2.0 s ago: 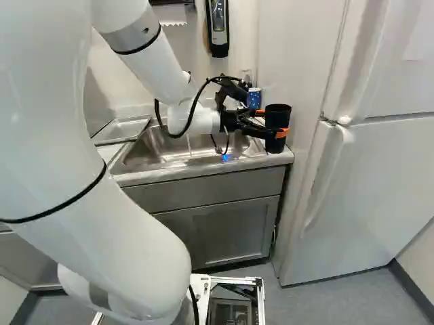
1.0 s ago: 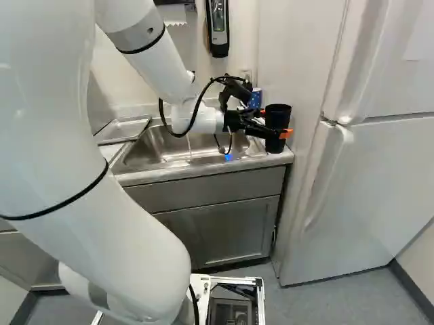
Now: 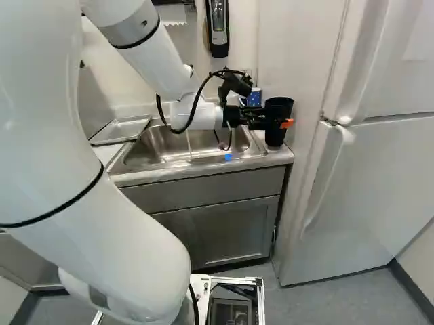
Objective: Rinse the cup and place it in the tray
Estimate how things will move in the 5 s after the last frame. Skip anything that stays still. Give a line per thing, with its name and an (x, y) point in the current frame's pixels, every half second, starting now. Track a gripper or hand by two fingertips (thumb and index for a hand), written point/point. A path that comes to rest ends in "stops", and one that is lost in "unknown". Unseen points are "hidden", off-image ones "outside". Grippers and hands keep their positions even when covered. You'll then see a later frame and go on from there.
black plastic cup: (277, 121) (275, 110) (268, 97) (258, 89) (248, 87) (239, 88) (230, 89) (222, 92) (220, 100) (219, 107) (215, 112)
robot gripper: (294, 121)/(279, 110) (292, 109)/(276, 99) (284, 96)/(267, 87) (273, 88)/(254, 81) (262, 84)/(241, 80) (252, 85)/(231, 82) (242, 85)/(221, 84) (234, 87)/(212, 87) (232, 95)/(210, 95) (230, 102)/(208, 102) (226, 107)/(204, 108)

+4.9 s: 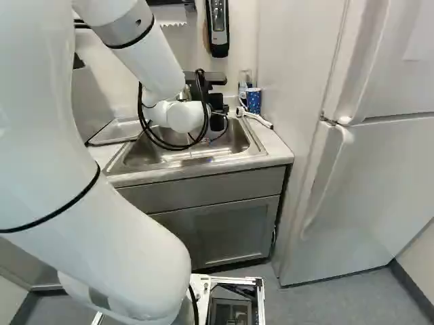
black plastic cup: (215, 112) (213, 113) (210, 115) (206, 119) (196, 121) (187, 122) stops
robot gripper: (227, 107)/(204, 108) (224, 107)/(202, 108) (222, 110)/(199, 110) (217, 114)/(195, 115) (207, 115)/(186, 116) (197, 116)/(176, 118) stops

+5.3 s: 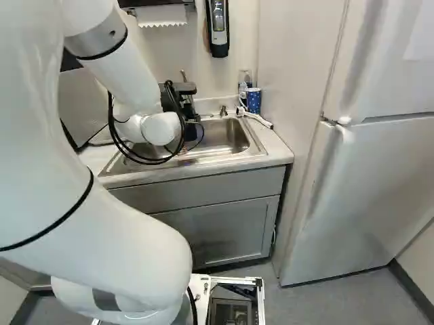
black plastic cup: (186, 122) (186, 122) (186, 122) (186, 122) (186, 122) (186, 122) (186, 122) (186, 122) (186, 122) (185, 122) (176, 122)
robot gripper: (197, 116)/(176, 118) (197, 116)/(176, 118) (197, 116)/(176, 118) (197, 116)/(176, 118) (197, 116)/(176, 118) (197, 116)/(176, 118) (197, 116)/(176, 118) (197, 116)/(176, 118) (197, 116)/(176, 118) (195, 117)/(174, 118) (186, 117)/(165, 118)

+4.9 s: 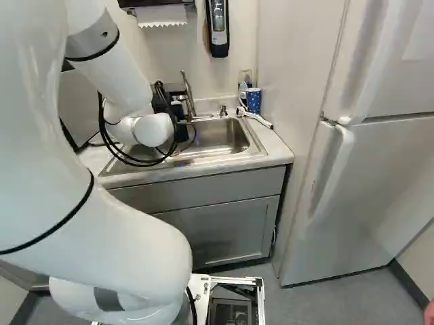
black plastic cup: (178, 123) (168, 120) (158, 117) (149, 114) (144, 106) (141, 102) stops
robot gripper: (188, 117)/(167, 118) (179, 114)/(158, 116) (169, 112)/(148, 113) (161, 108)/(140, 110) (156, 101)/(135, 103) (154, 99)/(132, 98) (153, 102)/(133, 96) (152, 105)/(134, 93) (150, 107)/(136, 92) (148, 108)/(138, 90) (145, 109)/(140, 89)
human hand: (433, 321)/(427, 324) (432, 321)/(425, 324) (431, 321)/(423, 324) (431, 321)/(421, 324) (432, 321)/(423, 324) (433, 321)/(426, 324) (433, 319)/(428, 323) (433, 313)/(431, 321) (422, 286)/(418, 295) (413, 263)/(408, 274) (417, 270)/(413, 280)

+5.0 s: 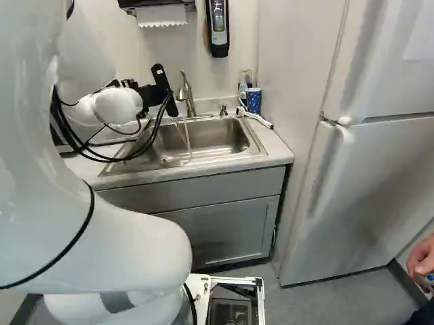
robot gripper: (145, 109)/(140, 89) (143, 110)/(142, 89) (140, 109)/(145, 89) (139, 109)/(146, 89) (141, 109)/(145, 89) (142, 110)/(143, 89) (145, 109)/(141, 89) (147, 109)/(139, 90) (150, 107)/(136, 91) (152, 105)/(134, 93) (153, 102)/(133, 95)
human hand: (417, 270)/(413, 280) (417, 265)/(412, 275) (410, 258)/(406, 272) (405, 253)/(401, 270) (407, 256)/(401, 271) (410, 259)/(401, 272) (411, 262)/(401, 273) (411, 265)/(401, 276) (412, 267)/(401, 278) (412, 266)/(401, 277) (410, 262)/(399, 273)

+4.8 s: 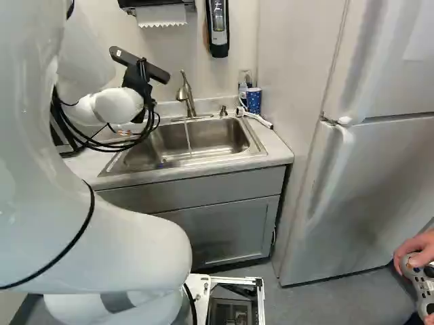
black plastic cup: (141, 102) (141, 102) (142, 102) (137, 102) (128, 100) (122, 100) (121, 103) (121, 109) (122, 116) (123, 119) (123, 120)
robot gripper: (153, 104)/(133, 94) (154, 101)/(132, 97) (153, 97)/(132, 99) (149, 96)/(128, 98) (139, 95)/(118, 97) (133, 95)/(112, 97) (132, 98)/(111, 100) (132, 103)/(111, 105) (134, 109)/(113, 112) (137, 112)/(111, 115) (142, 112)/(107, 116)
human hand: (410, 263)/(400, 274) (409, 261)/(398, 272) (412, 258)/(397, 271) (426, 268)/(400, 270) (429, 269)/(404, 271) (432, 268)/(407, 272) (433, 268)/(410, 272) (433, 269)/(413, 274) (433, 269)/(413, 275) (433, 268)/(412, 275) (433, 265)/(408, 274)

